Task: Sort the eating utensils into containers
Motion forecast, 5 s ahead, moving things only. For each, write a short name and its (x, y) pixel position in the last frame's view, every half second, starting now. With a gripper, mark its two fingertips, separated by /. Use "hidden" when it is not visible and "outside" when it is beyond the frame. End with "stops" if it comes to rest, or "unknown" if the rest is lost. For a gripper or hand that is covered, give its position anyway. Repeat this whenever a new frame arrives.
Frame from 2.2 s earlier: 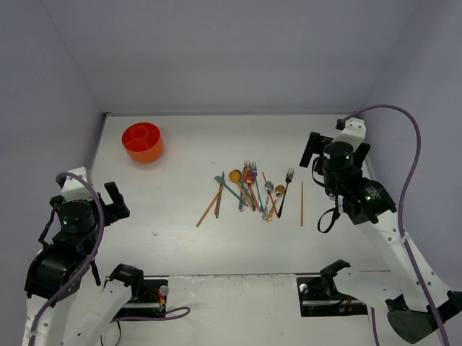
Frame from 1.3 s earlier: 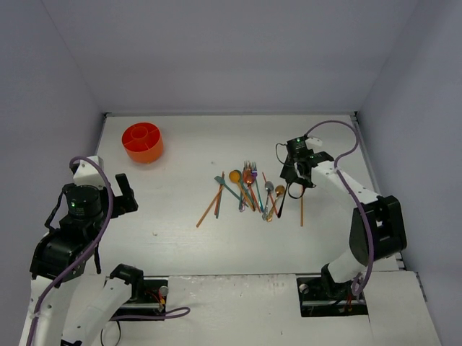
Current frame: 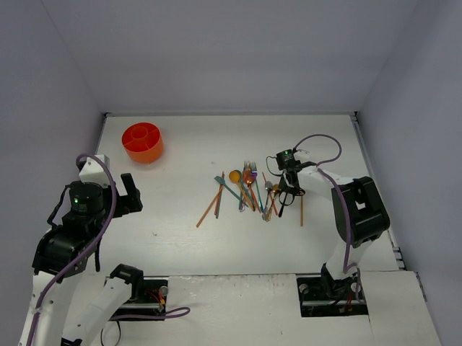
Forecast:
black fork: (287, 190) (273, 170) (242, 159) (217, 165) (209, 167) (206, 165) (163, 144) (133, 125) (122, 127) stops
robot's left gripper: (107, 195)/(139, 190) (122, 187)/(153, 182) (166, 160)/(187, 156) (190, 150)/(206, 147) (197, 147)/(203, 146) (196, 146)/(198, 146) (155, 126)/(157, 126) (114, 98)/(116, 98) (110, 108)/(111, 108) (107, 113)/(109, 113) (105, 114)/(107, 113)
robot's right gripper: (287, 191)/(289, 191) (279, 171)/(281, 171) (232, 161)/(234, 160) (212, 168)/(214, 167) (207, 168)/(209, 167) (202, 168)/(208, 165) (215, 167)/(234, 158) (243, 163)/(266, 155) (250, 164)/(273, 157) stops

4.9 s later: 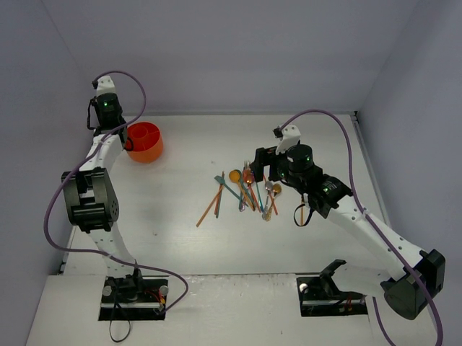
robot's left gripper: (104, 113)/(106, 113) (107, 109)/(108, 109) (113, 108)/(115, 107) (116, 111)/(118, 111) (117, 118)/(119, 118) (110, 122)/(112, 122) (108, 131)/(118, 130) (95, 124)/(117, 120) (102, 119)/(128, 113) (145, 177)/(168, 174) (142, 182)/(166, 180)
robot's right gripper: (252, 165)/(275, 158) (252, 165)/(275, 159) (252, 165)/(275, 159) (251, 165)/(274, 160) (251, 165)/(274, 160) (251, 165)/(274, 160) (251, 167)/(274, 161) (252, 166)/(275, 160) (255, 172)/(275, 168) (255, 184)/(263, 183) (254, 188)/(260, 187)

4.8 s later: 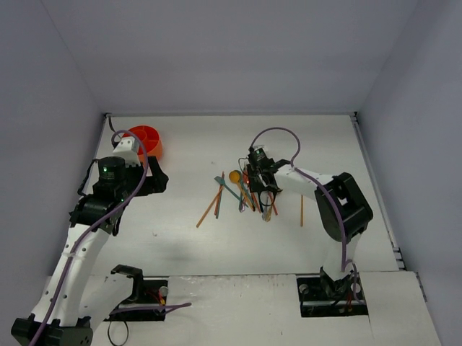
iridescent purple fork: (257, 185) (259, 185) (251, 164) (223, 162) (215, 167) (209, 164) (176, 150) (143, 136) (112, 123) (117, 131) (119, 134)
robot's left gripper: (142, 179)/(166, 177) (144, 183)/(167, 181) (148, 168)/(171, 164) (184, 149)/(205, 148) (200, 144)/(210, 144) (203, 143)/(205, 143) (154, 125)/(156, 125) (97, 102)/(99, 102) (97, 104)/(99, 104) (105, 115)/(107, 114) (107, 120)/(110, 120)
robot's right gripper: (254, 189)/(261, 188) (258, 185)/(260, 184) (258, 166)/(259, 166) (221, 165)/(222, 164) (213, 168)/(215, 167) (211, 168)/(215, 166) (220, 168)/(239, 159) (245, 169)/(270, 159) (251, 169)/(277, 160) stops

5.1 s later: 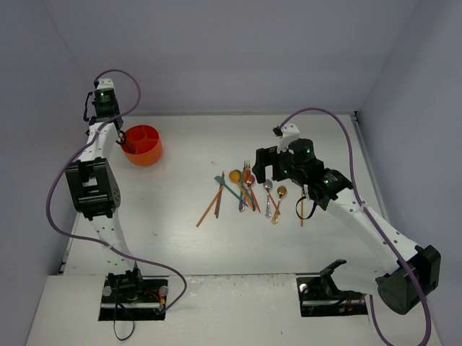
orange plastic fork: (251, 188) (251, 188) (251, 188) (251, 188) (251, 188) (252, 188) (249, 184) (238, 179) (226, 176) (213, 176) (208, 173)
yellow plastic spoon: (240, 187) (240, 187) (240, 187) (240, 187) (239, 187) (238, 186) (233, 187) (228, 188) stops
ornate copper spoon: (246, 191) (246, 191) (246, 191) (246, 191) (245, 191) (244, 192) (238, 193) (231, 195) stops
teal plastic spoon: (244, 187) (244, 187) (244, 187) (244, 187) (243, 187) (241, 187) (237, 187) (232, 189) stops
robot's left gripper: (107, 120)/(111, 120) (96, 114)/(114, 110) (123, 126)/(143, 123) (148, 171)/(167, 170) (150, 175)/(169, 173) (150, 178)/(170, 177) (151, 178)/(170, 177) (153, 176)/(172, 174) (181, 165)/(198, 163) (196, 156)/(211, 155) (200, 154)/(202, 154)
robot's right gripper: (253, 169)/(279, 161) (251, 172)/(275, 166) (253, 184)/(266, 183) (255, 187)/(261, 187) (247, 192)/(252, 192) (250, 191)/(253, 191) (247, 183)/(249, 182) (257, 185)/(259, 184) (227, 180)/(230, 179) (209, 178)/(211, 176) (208, 178)/(211, 176)

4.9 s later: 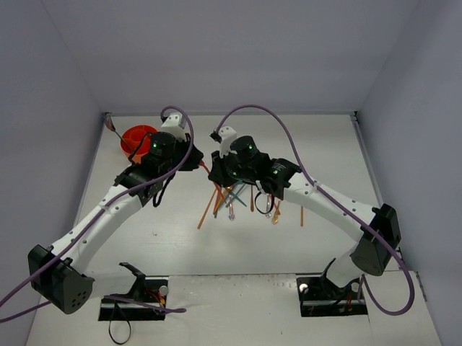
orange plastic fork: (210, 175) (191, 158) (130, 122) (121, 133) (125, 137) (125, 139) hidden (125, 139) stops
copper fork: (251, 187) (251, 187) (251, 187) (251, 187) (251, 187) (251, 187) (251, 187) (251, 187) (249, 178) (246, 168) (226, 171)
robot's left gripper: (201, 154)/(202, 154) (180, 134)/(182, 135) (112, 101)/(114, 101) (106, 110)/(107, 110) (106, 116)/(114, 116) (94, 117)/(116, 114) (127, 146)/(149, 141) (139, 169)/(161, 165) (142, 177)/(163, 174) (156, 165)/(176, 162) (187, 152)/(205, 150)
robot's right gripper: (208, 177)/(211, 176) (205, 179)/(222, 169) (233, 172)/(255, 163) (241, 174)/(263, 165) (242, 174)/(264, 166) (248, 174)/(263, 172) (250, 185)/(258, 185) (251, 185)/(256, 185) (256, 181)/(258, 181) (260, 160)/(262, 160) (222, 172)/(224, 172)

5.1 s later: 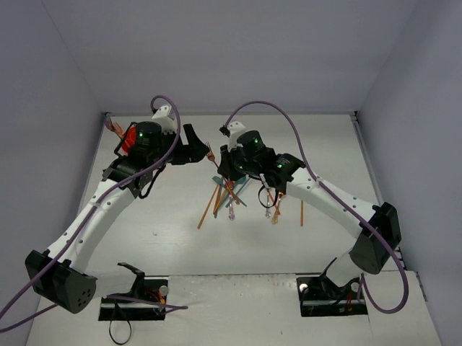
black fork: (120, 136) (120, 136) (120, 136) (120, 136) (120, 136) (124, 133) (133, 126) (125, 132) stops
orange plastic fork: (125, 139) (125, 139) (125, 139) (125, 139) (125, 139) (128, 136) (133, 128) (126, 134) stops
copper fork: (222, 173) (217, 174) (208, 171) (155, 143) (119, 128) (116, 129) (117, 130) (121, 132) stops
robot's left gripper: (189, 151)/(208, 149) (198, 152)/(209, 150) (201, 148)/(203, 147) (137, 118)/(139, 118) (96, 102)/(98, 101) (104, 110)/(106, 110) (107, 113)/(109, 112) (113, 117)/(116, 117) (112, 121)/(118, 121) (104, 117)/(119, 116) (109, 115)/(127, 114)
robot's right gripper: (218, 171)/(220, 170) (212, 173)/(213, 172) (206, 172)/(214, 167) (219, 169)/(240, 160) (231, 170)/(252, 162) (237, 173)/(258, 166) stops

